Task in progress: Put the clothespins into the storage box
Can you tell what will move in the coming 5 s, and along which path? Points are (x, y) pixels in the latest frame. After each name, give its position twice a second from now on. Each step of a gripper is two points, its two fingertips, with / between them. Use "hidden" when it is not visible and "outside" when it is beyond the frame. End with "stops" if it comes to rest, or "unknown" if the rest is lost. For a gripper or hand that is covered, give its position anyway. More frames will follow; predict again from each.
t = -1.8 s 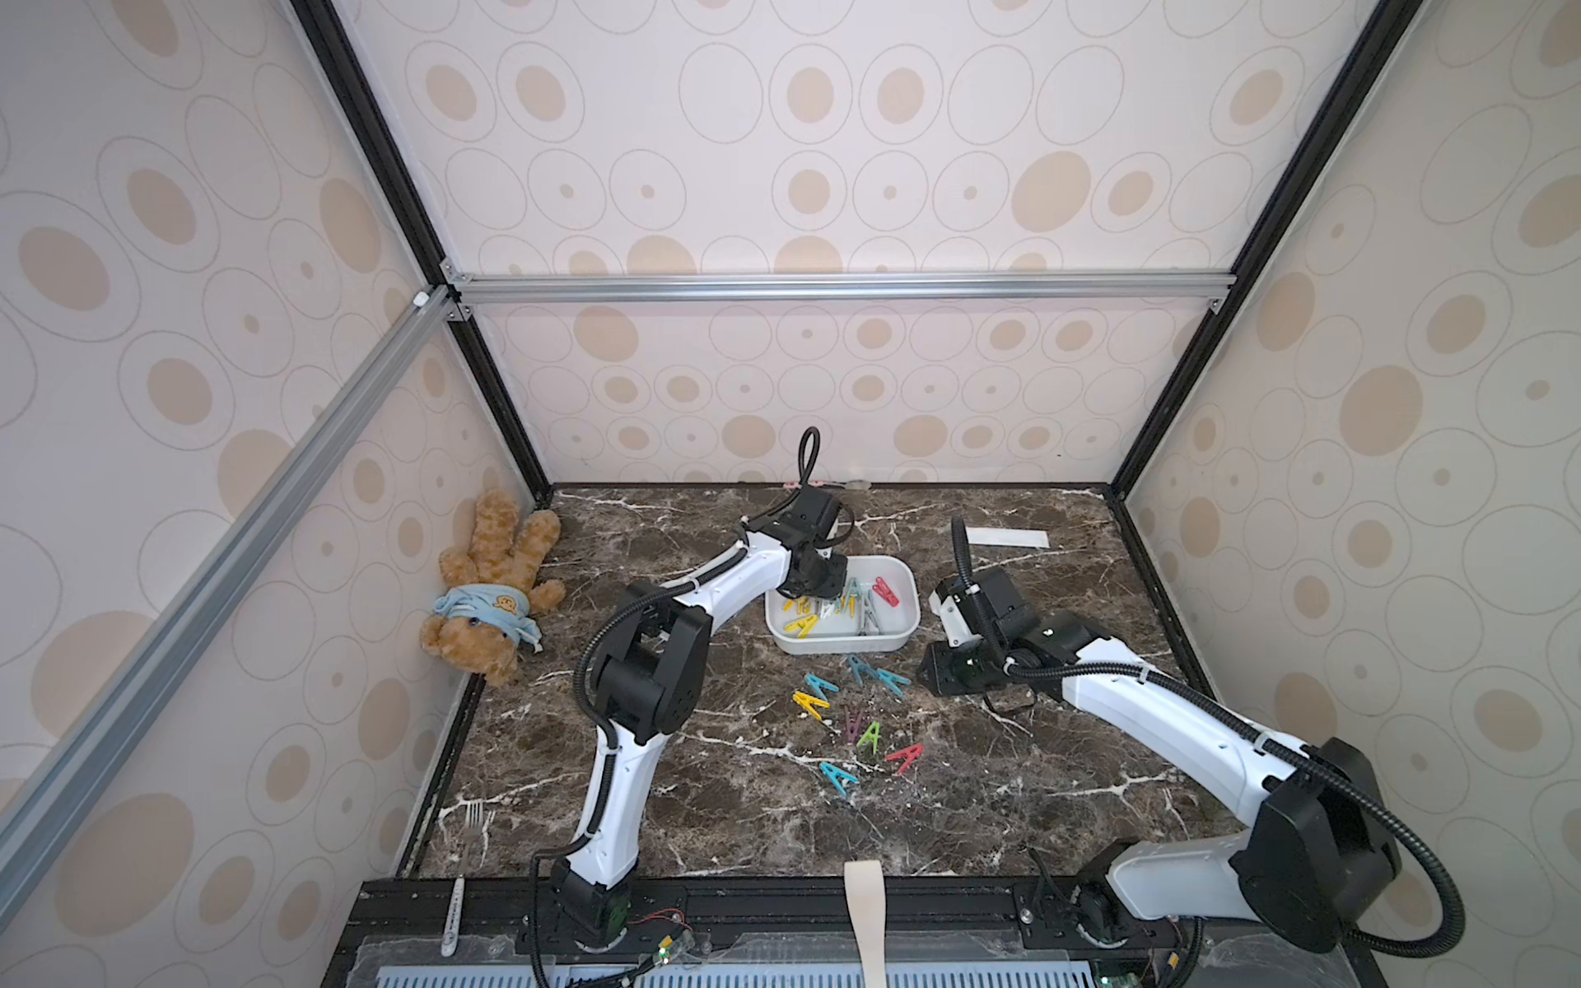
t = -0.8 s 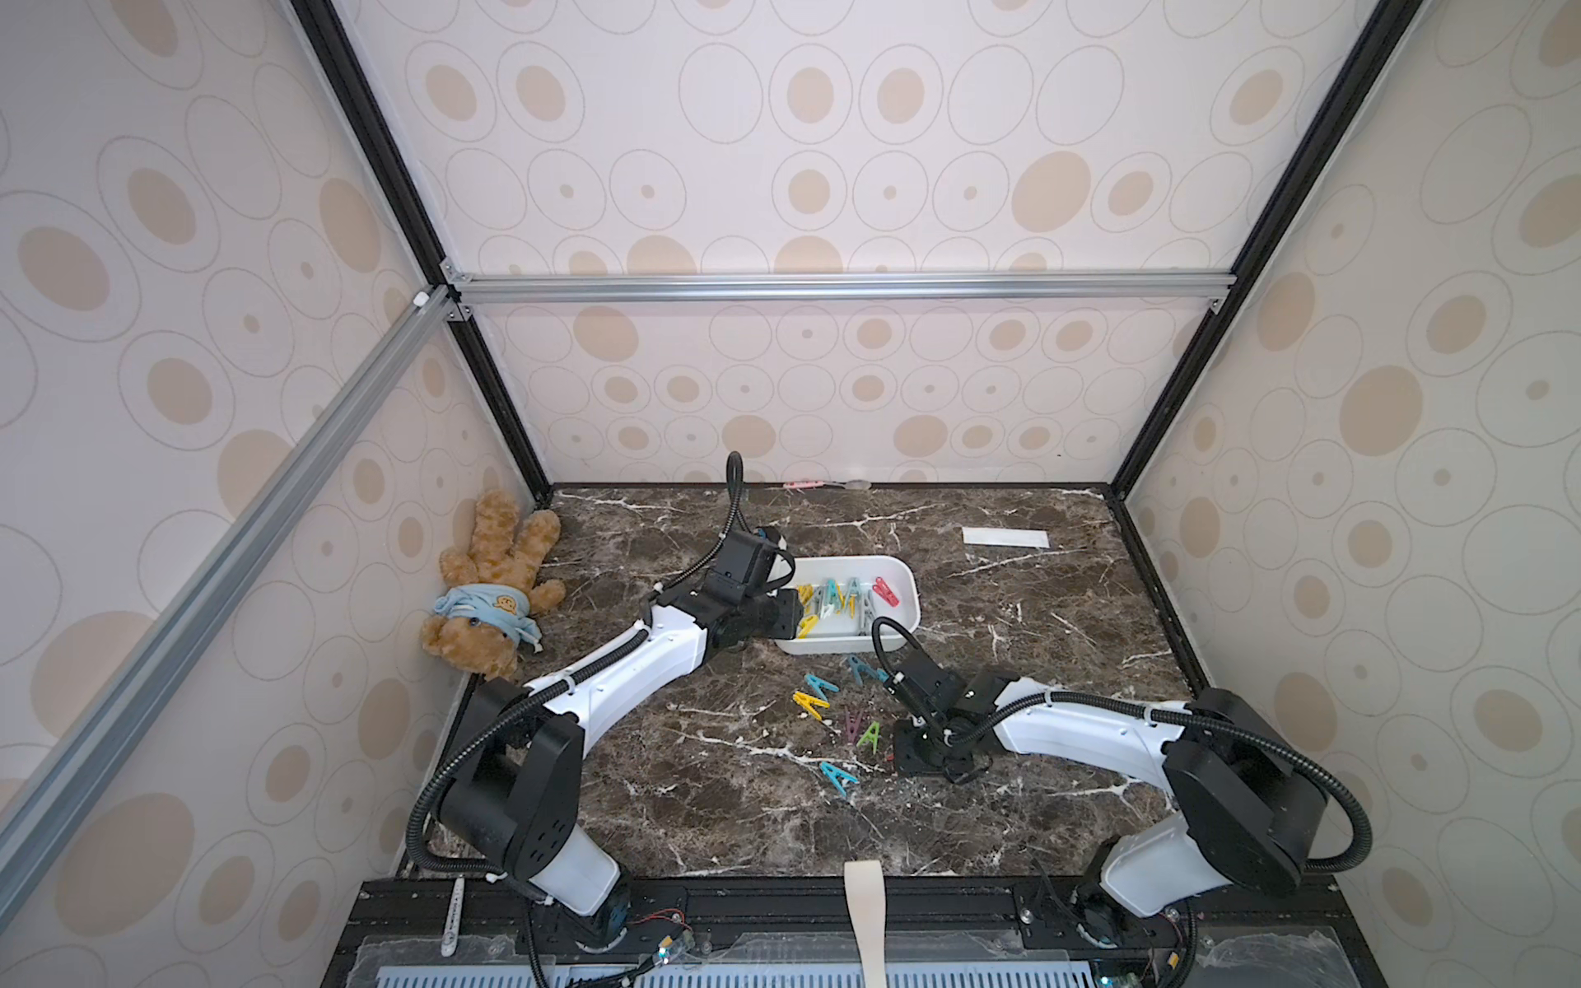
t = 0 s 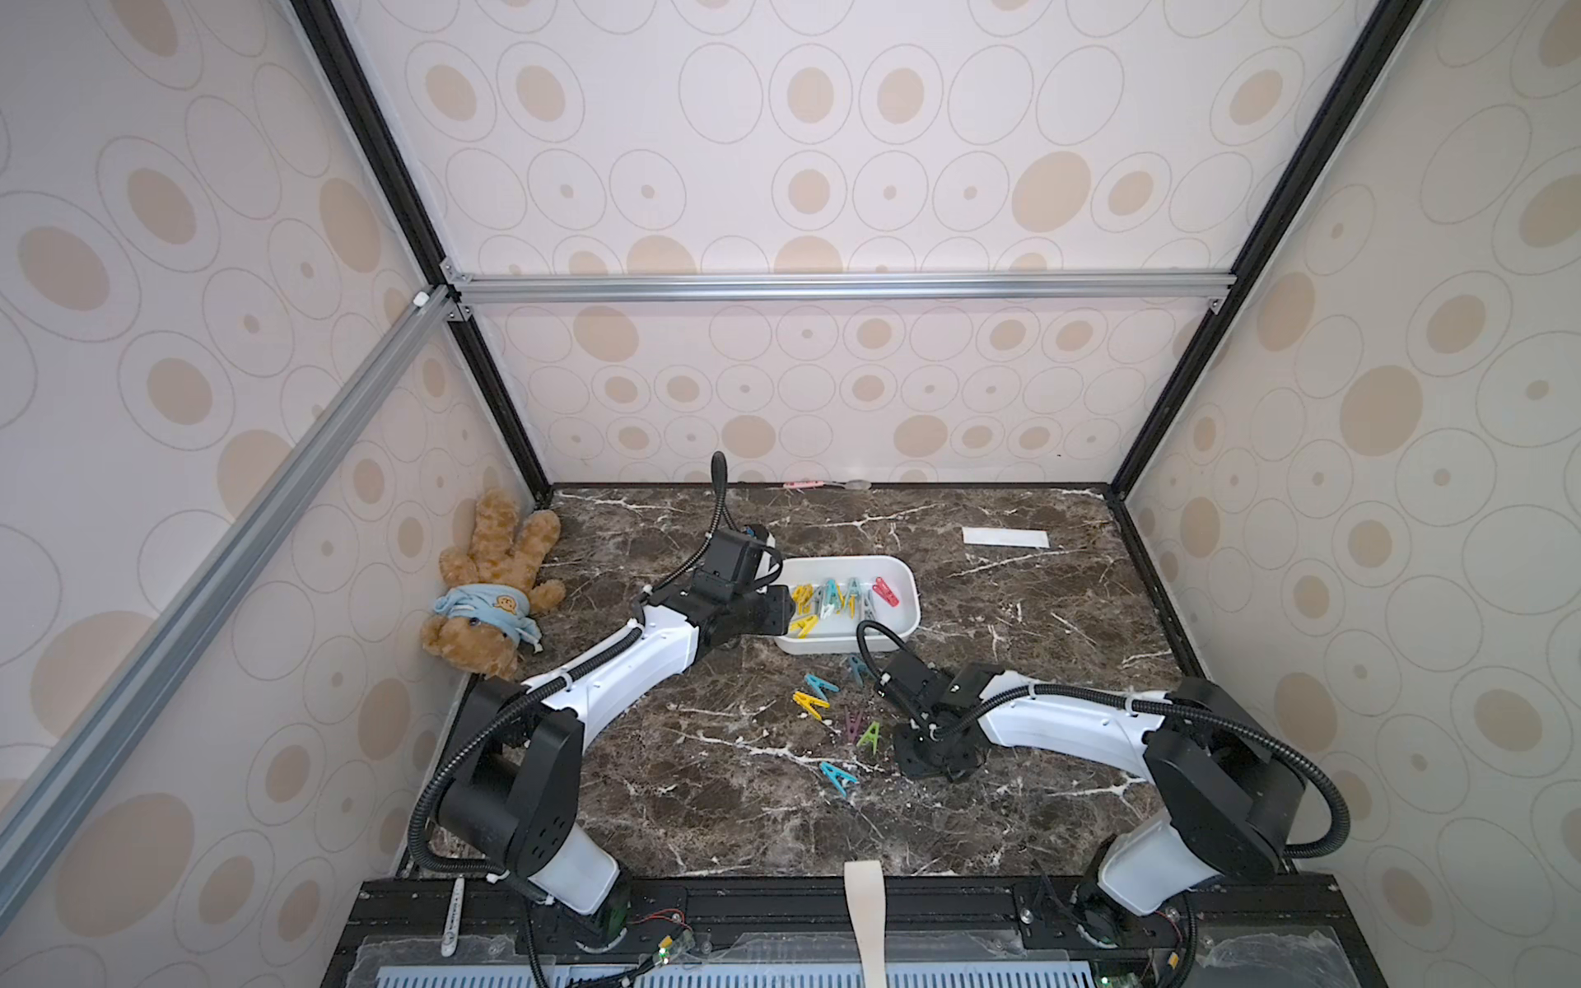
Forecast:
robot's left gripper: (769, 607)/(793, 607) (758, 612)/(782, 612) (741, 644)/(765, 640) (733, 654)/(757, 649) (736, 673)/(763, 668) (764, 672)/(790, 671) (797, 709)/(822, 709) (803, 712)/(826, 711) (803, 712)/(821, 711) (801, 714)/(812, 713) (792, 710)/(793, 710)
robot's right gripper: (908, 766)/(920, 765) (915, 760)/(915, 760) (870, 616)/(871, 615) (870, 603)/(870, 603) (865, 593)/(876, 590) (871, 583)/(883, 580) (884, 644)/(895, 642) (878, 634)/(889, 632) stops

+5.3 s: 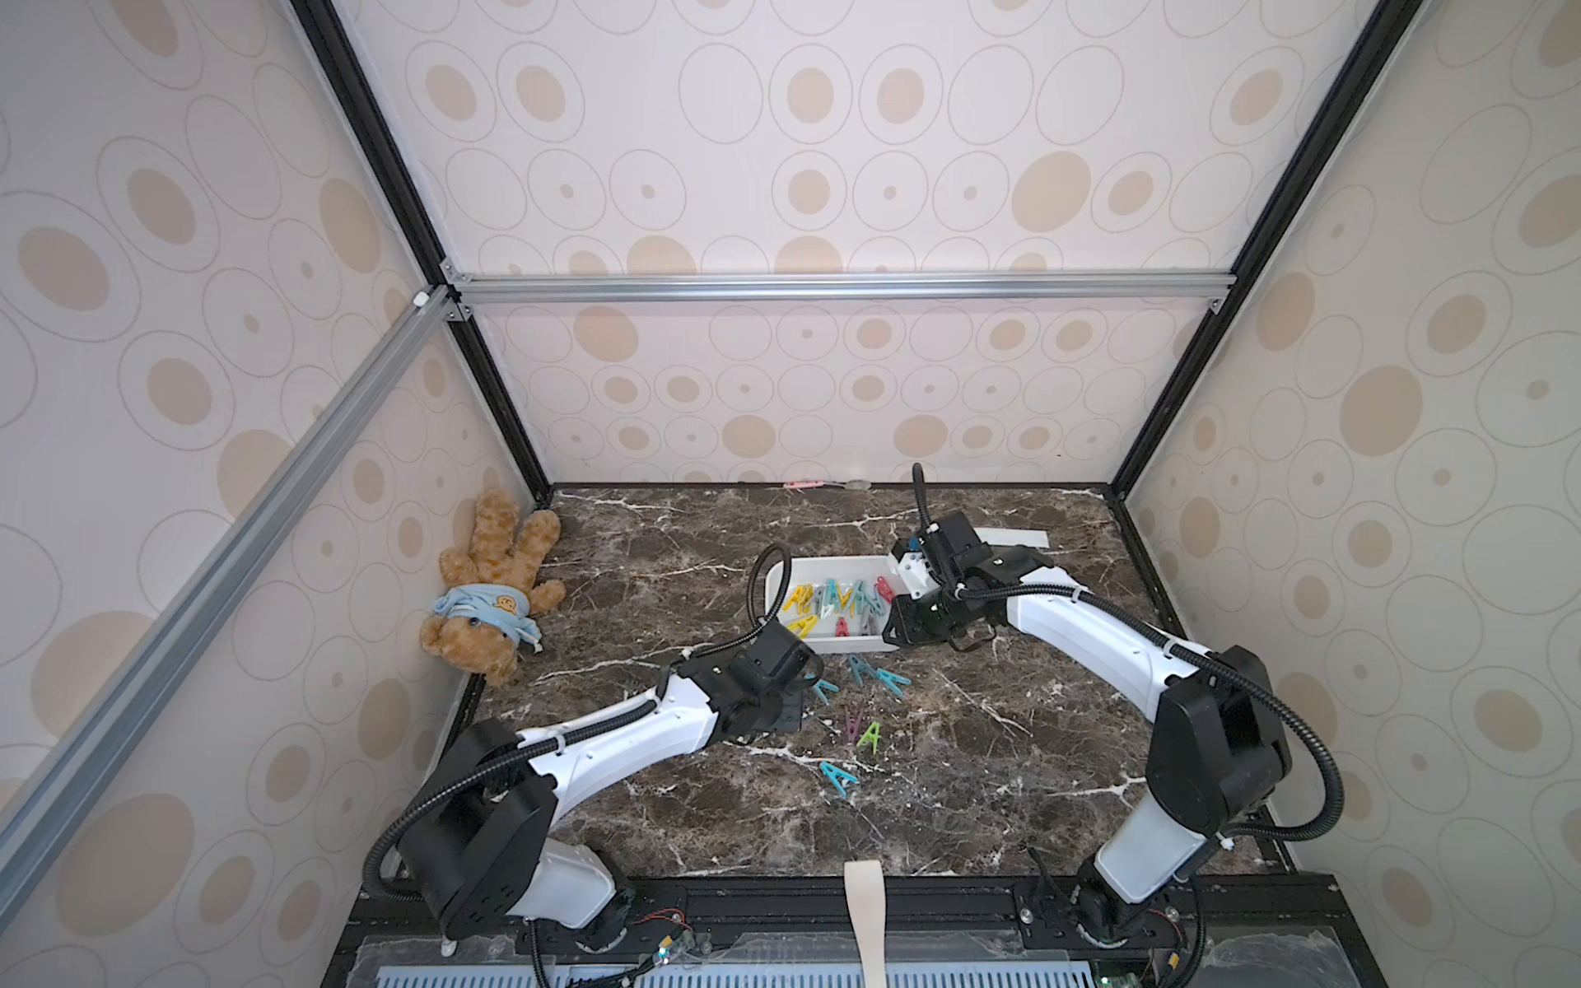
robot's left gripper: (778, 706)/(780, 706) (778, 644)/(779, 644) (813, 590)/(814, 590) (819, 592)/(825, 592) (807, 583)/(828, 584) (777, 601)/(802, 603) (761, 629)/(787, 630) (748, 654)/(775, 656) stops
robot's right gripper: (883, 634)/(894, 632) (887, 619)/(898, 618) (882, 614)/(893, 613) (879, 635)/(890, 634) (886, 638)/(899, 637) (879, 701)/(893, 697) (868, 713)/(885, 710) (860, 752)/(884, 748) (863, 751)/(884, 748) (865, 746)/(879, 744) (873, 740)/(873, 740)

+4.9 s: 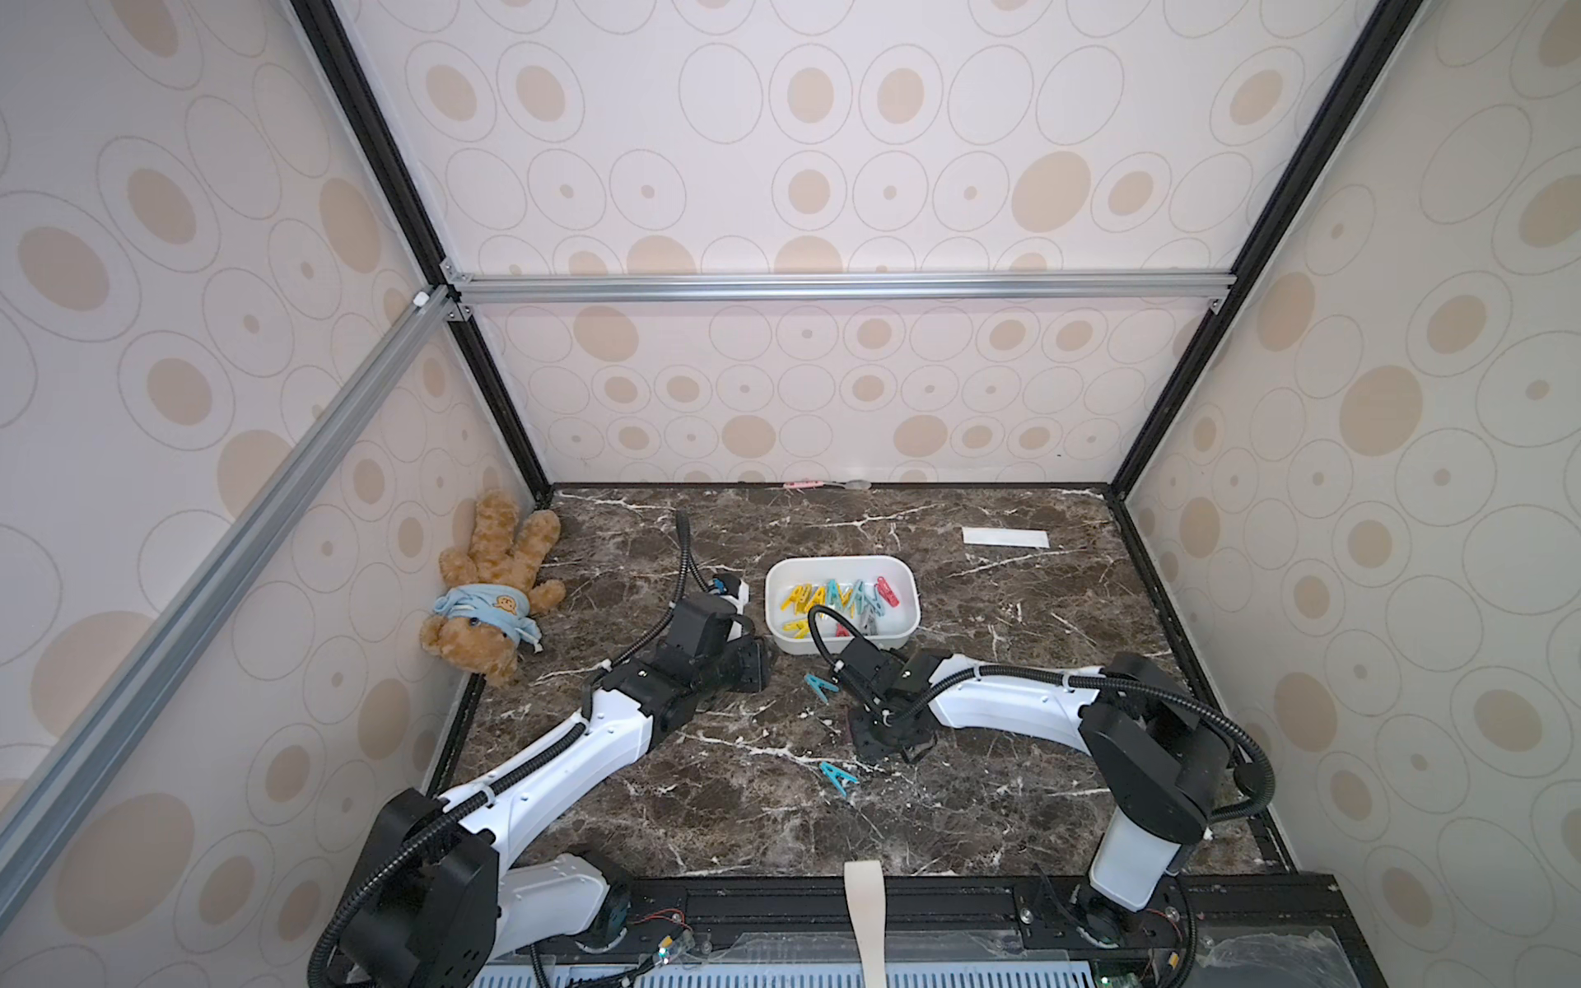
robot's left gripper: (747, 651)/(775, 652) (744, 655)/(771, 653) (737, 666)/(764, 662) (739, 672)/(767, 668) (743, 685)/(775, 681) (798, 743)/(827, 745) (819, 805)/(850, 808) (824, 800)/(855, 803) (829, 794)/(846, 795) (824, 791)/(825, 791) (816, 769)/(817, 769)
robot's right gripper: (871, 740)/(873, 740) (878, 713)/(878, 713) (867, 588)/(867, 588) (870, 596)/(870, 596) (864, 593)/(875, 590) (886, 604)/(902, 600) (881, 640)/(896, 636) stops

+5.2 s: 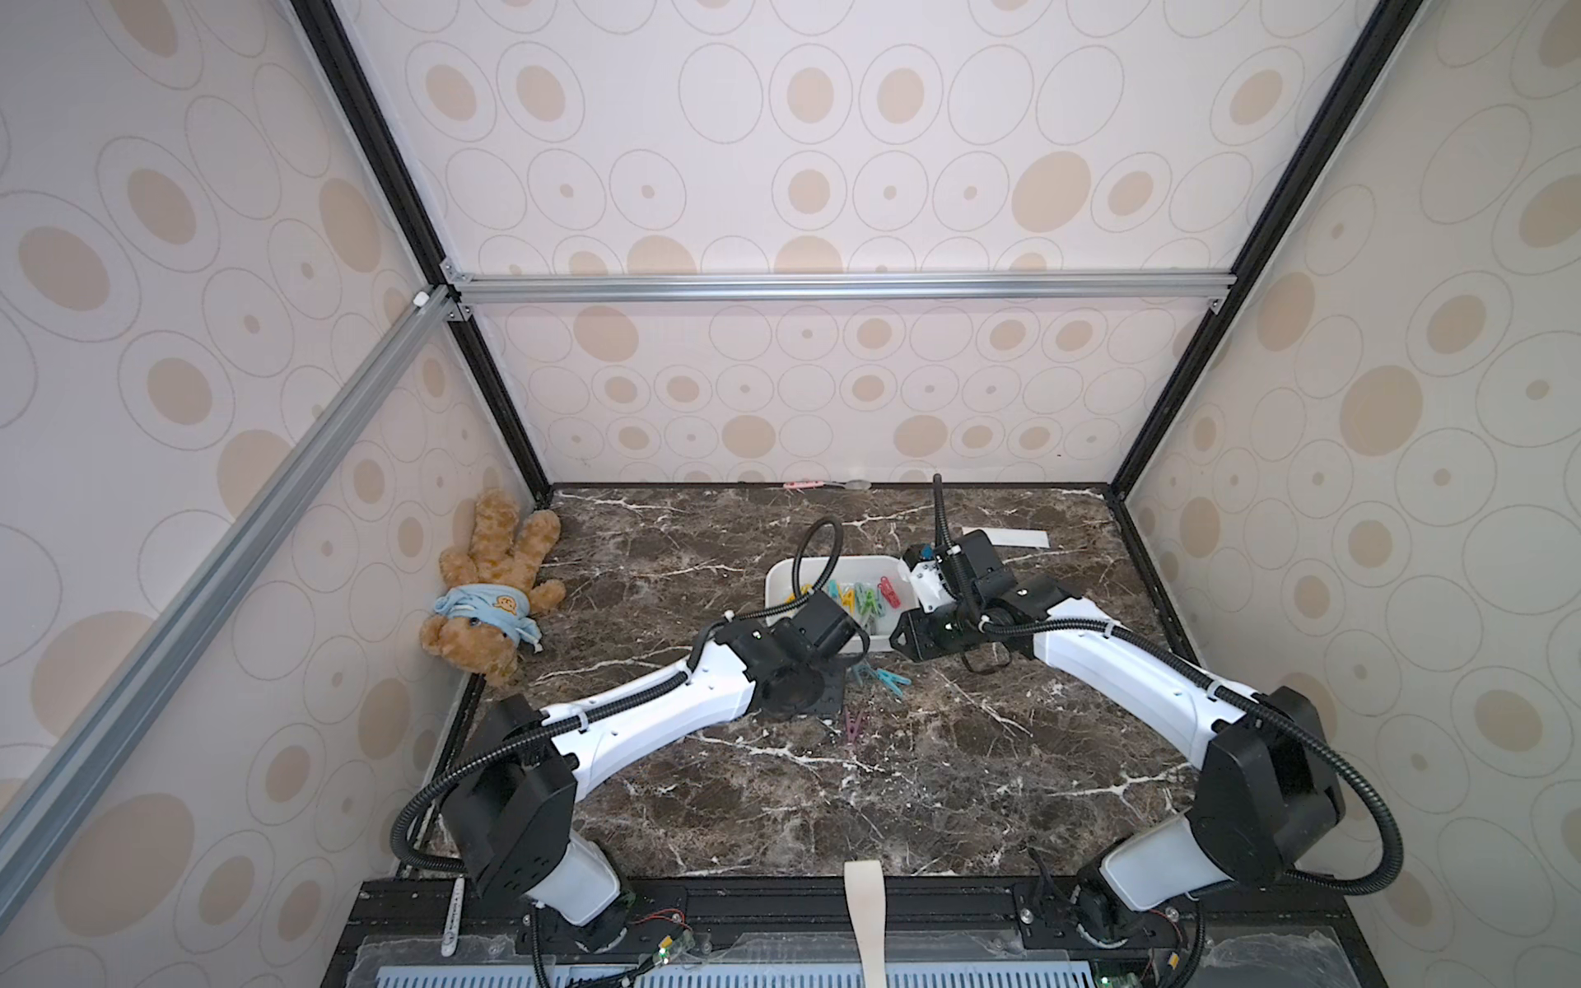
robot's left gripper: (820, 695)/(821, 695) (815, 602)/(816, 602) (808, 589)/(809, 589) (799, 582)/(814, 583) (781, 577)/(801, 578) (766, 614)/(786, 614) stops
robot's right gripper: (890, 639)/(905, 635) (904, 637)/(919, 634) (900, 635)/(916, 632) (897, 632)/(915, 628) (898, 664)/(918, 658) (886, 685)/(901, 680) (882, 685)/(896, 680) (883, 682)/(892, 679) (891, 692)/(900, 688) (891, 689)/(908, 682) (884, 687)/(895, 683)

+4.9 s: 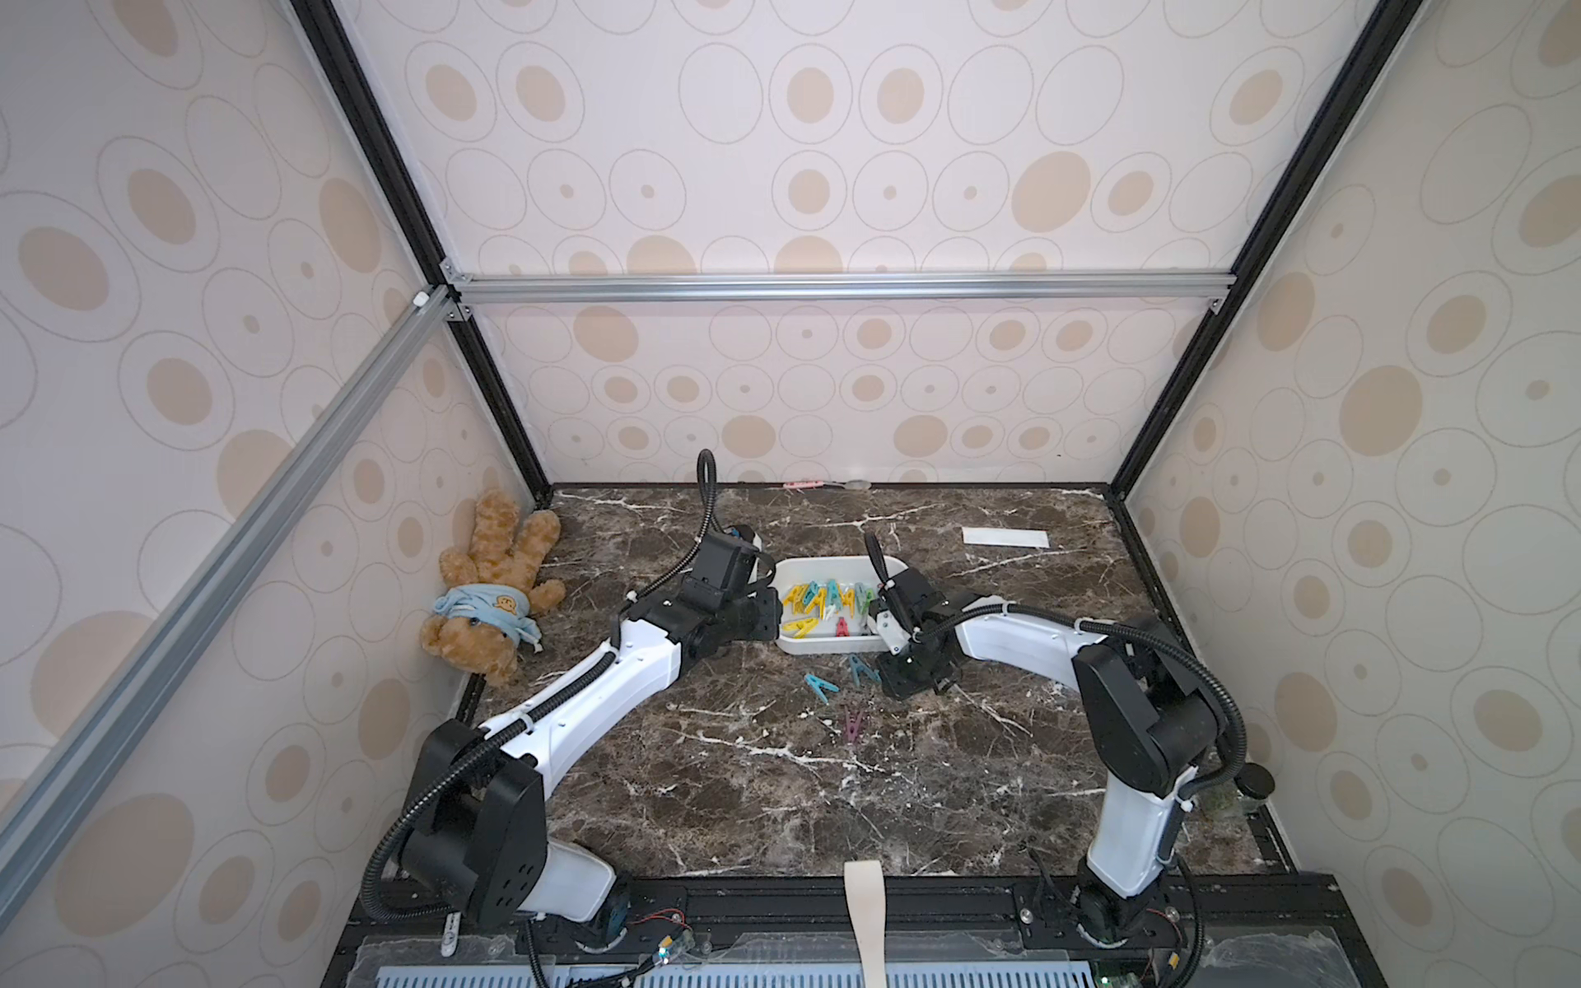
turquoise clothespin: hidden hidden (882, 647) (872, 603) stops
robot's left gripper: (757, 609)/(779, 609) (756, 609)/(778, 608) (747, 618)/(769, 617) (730, 645)/(754, 643) (729, 661)/(757, 658) (755, 681)/(780, 681) (824, 721)/(845, 725) (835, 721)/(855, 724) (837, 719)/(855, 721) stops
robot's right gripper: (884, 688)/(898, 683) (888, 688)/(888, 688) (884, 663)/(884, 663) (863, 591)/(863, 591) (869, 597)/(875, 597) (873, 581)/(885, 580) (890, 646)/(901, 645) stops

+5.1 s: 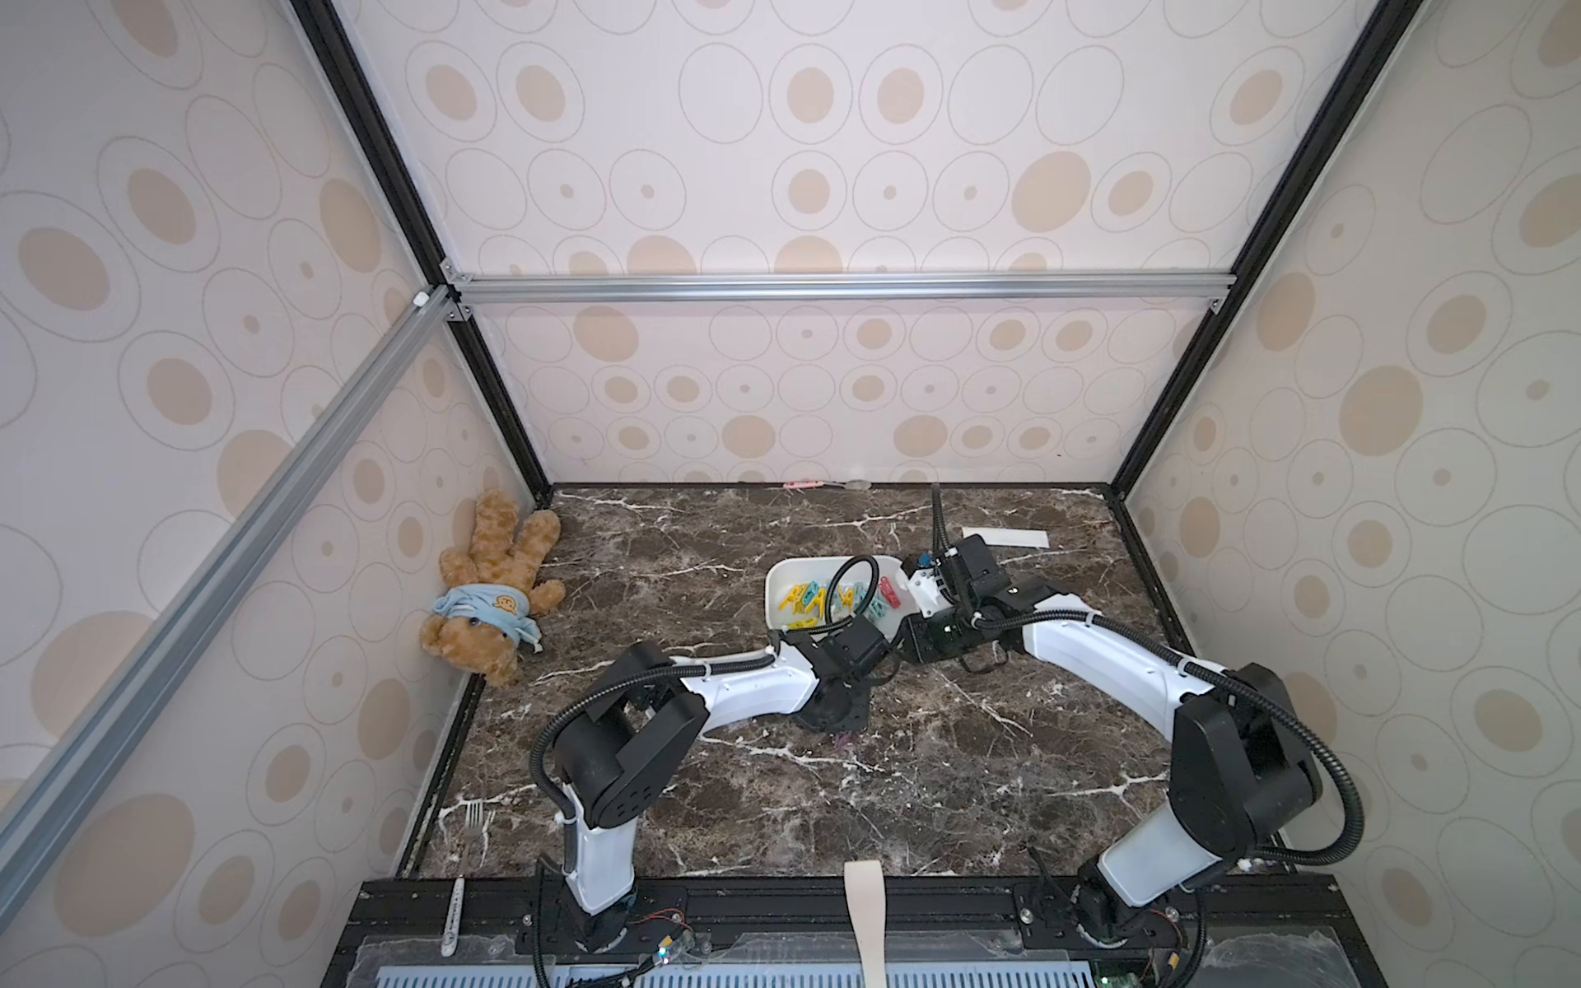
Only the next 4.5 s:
purple clothespin: (852, 724) hidden (802, 601) (808, 600) (808, 608) (803, 620) stops
robot's left gripper: (840, 719)/(842, 719) (809, 648)/(810, 648) (800, 580)/(801, 580) (809, 579)/(810, 579) (809, 575)/(818, 574) (786, 571)/(805, 570) (758, 607)/(779, 605) stops
robot's right gripper: (891, 646)/(902, 644) (890, 644)/(902, 643) (887, 650)/(899, 649) (878, 651)/(890, 650) (876, 652)/(889, 652) (862, 666)/(878, 663) (851, 677)/(865, 674) (847, 673)/(860, 671) (852, 676)/(857, 675) (861, 681)/(862, 680)

